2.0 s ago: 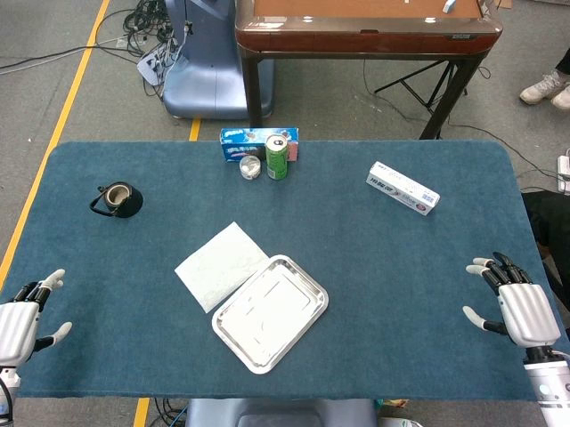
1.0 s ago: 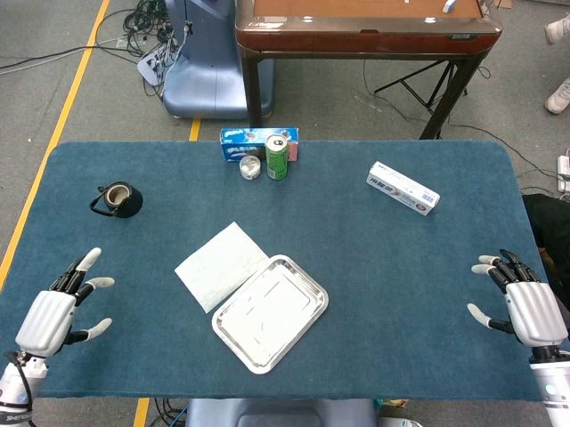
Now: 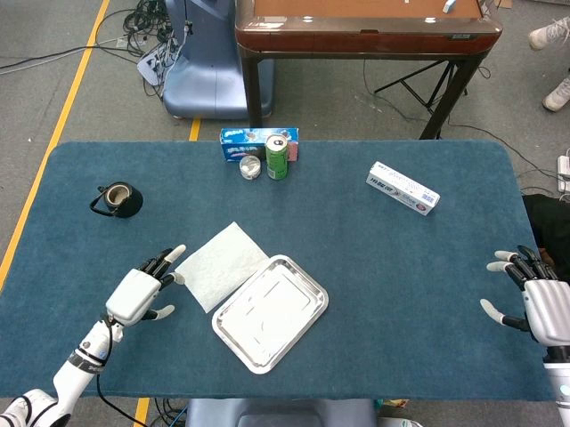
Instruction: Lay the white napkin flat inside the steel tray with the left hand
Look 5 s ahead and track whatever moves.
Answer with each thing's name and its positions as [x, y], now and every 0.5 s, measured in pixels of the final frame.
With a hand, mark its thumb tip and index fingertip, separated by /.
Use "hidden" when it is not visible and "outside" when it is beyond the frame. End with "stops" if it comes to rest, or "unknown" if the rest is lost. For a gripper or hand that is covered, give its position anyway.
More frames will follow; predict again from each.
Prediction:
left robot hand: [173, 308]/[183, 282] [181, 305]/[191, 281] [180, 304]/[190, 281] [180, 304]/[189, 281] [183, 303]/[191, 282] [186, 299]/[192, 280] [190, 296]/[195, 279] [192, 294]/[196, 281] [194, 291]/[197, 283] [194, 289]/[196, 284] [190, 286]/[192, 281]

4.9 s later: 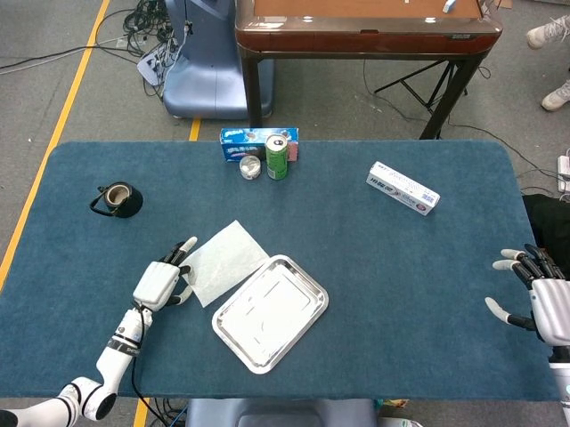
white napkin: [221, 263] [220, 259] [223, 266] [214, 262] [223, 256] [244, 274] [252, 285] [249, 303] [248, 313] [253, 316] [262, 320]
left robot hand: [191, 287]/[192, 283] [189, 280]/[190, 276] [198, 294]/[199, 288] [187, 283]/[188, 278] [204, 273]/[204, 269] [219, 265]/[219, 260] [215, 276]/[215, 272] [209, 296]/[210, 292] [206, 313]/[208, 309] [211, 324]/[213, 319] [221, 333]/[224, 328]

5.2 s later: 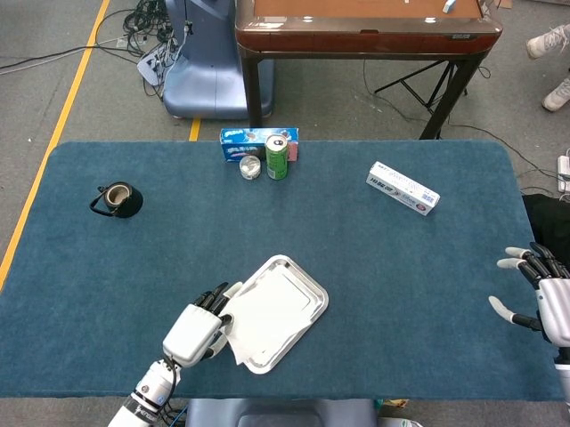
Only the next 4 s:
left robot hand: [225, 336]/[228, 332] [231, 342]/[233, 337] [230, 341]/[233, 337] [229, 344]/[232, 339] [236, 347]/[240, 341] [238, 350]/[246, 334] [209, 326]/[219, 303] [140, 311]/[147, 278] [109, 327]/[115, 292]
right robot hand: [490, 297]/[498, 263] [493, 297]/[501, 262] [496, 296]/[504, 262] [497, 295]/[506, 262] [498, 295]/[507, 262] [500, 295]/[510, 261] [498, 296]/[507, 262] [484, 301]/[492, 266] [479, 307]/[485, 273]

